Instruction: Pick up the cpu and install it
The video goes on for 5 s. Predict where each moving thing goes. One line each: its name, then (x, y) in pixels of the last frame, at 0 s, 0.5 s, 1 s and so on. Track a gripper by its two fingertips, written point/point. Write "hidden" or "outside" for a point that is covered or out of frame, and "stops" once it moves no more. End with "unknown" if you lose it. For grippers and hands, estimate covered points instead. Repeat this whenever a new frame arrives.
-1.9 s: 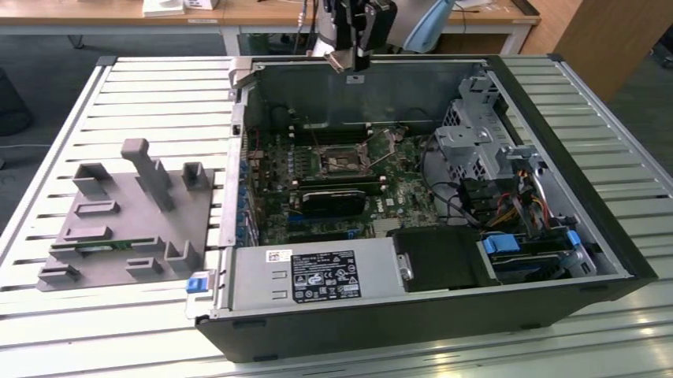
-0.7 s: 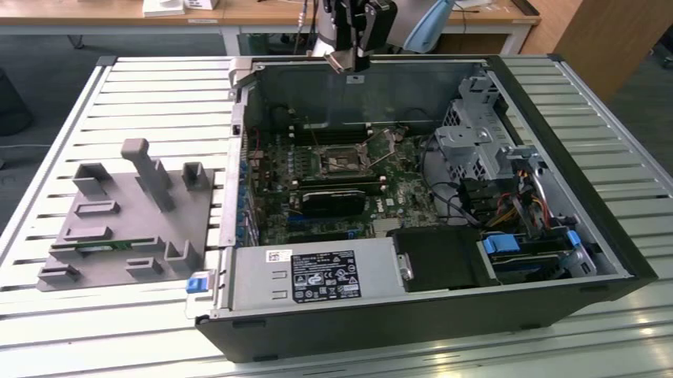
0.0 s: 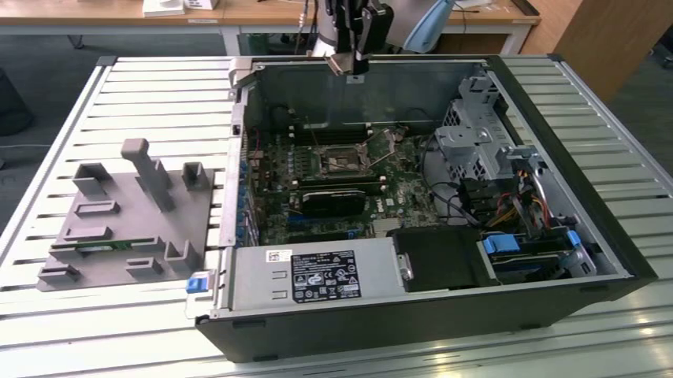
gripper: (358, 78)/(345, 60) (358, 80)/(346, 62) (357, 81)/(347, 62) (356, 82)/(348, 63) (356, 83)/(348, 64) (356, 83)/(348, 64) (356, 84)/(348, 65) (356, 85)/(348, 66) (356, 85)/(348, 66) (356, 86)/(348, 67) (355, 91)/(348, 72)

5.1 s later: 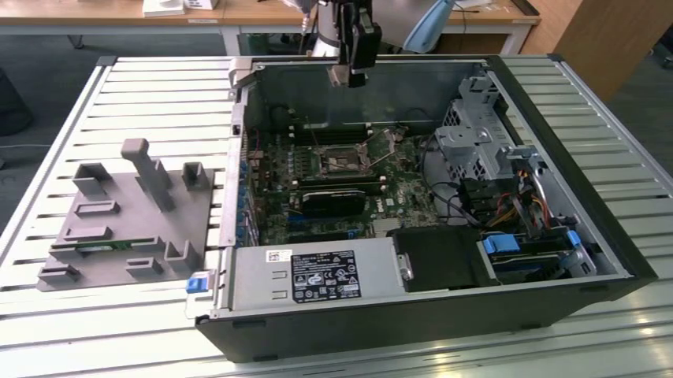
square CPU chip: (344, 76) (344, 76) (344, 77) (344, 78) (344, 79) (344, 80) (344, 81) (344, 82) (344, 83) (343, 88) (343, 92)
gripper: (355, 91)/(348, 73) (355, 92)/(347, 74) (355, 94)/(347, 75) (355, 94)/(347, 75) (355, 95)/(347, 76) (355, 96)/(347, 77) (354, 98)/(347, 79) (354, 99)/(347, 80) (354, 99)/(347, 80) (354, 100)/(347, 81) (353, 107)/(346, 89)

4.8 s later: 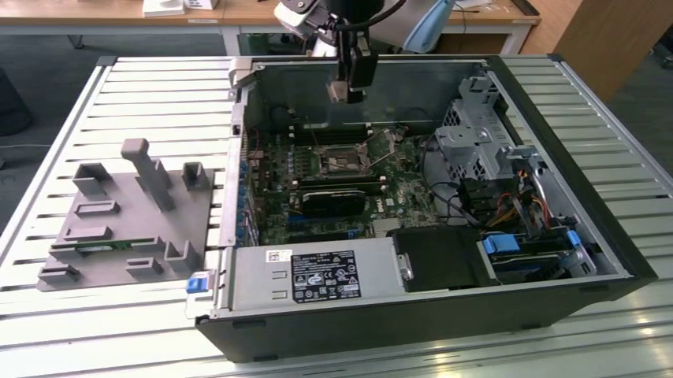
square CPU chip: (343, 91) (343, 93) (343, 94) (342, 95) (342, 96) (342, 98) (342, 99) (341, 103) (341, 107) (341, 111) (341, 115)
gripper: (353, 107)/(346, 88) (353, 108)/(346, 90) (353, 110)/(346, 91) (353, 111)/(346, 92) (353, 112)/(346, 93) (353, 113)/(346, 94) (352, 115)/(345, 96) (352, 116)/(345, 97) (352, 117)/(345, 98) stops

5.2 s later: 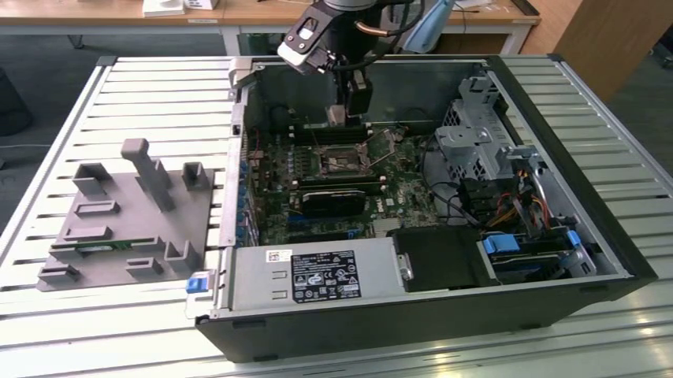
gripper: (351, 130)/(344, 111) (351, 131)/(344, 112) (350, 132)/(344, 113) (350, 133)/(344, 115) (350, 134)/(344, 116) (350, 135)/(344, 117) (350, 136)/(343, 118) (350, 138)/(343, 119) stops

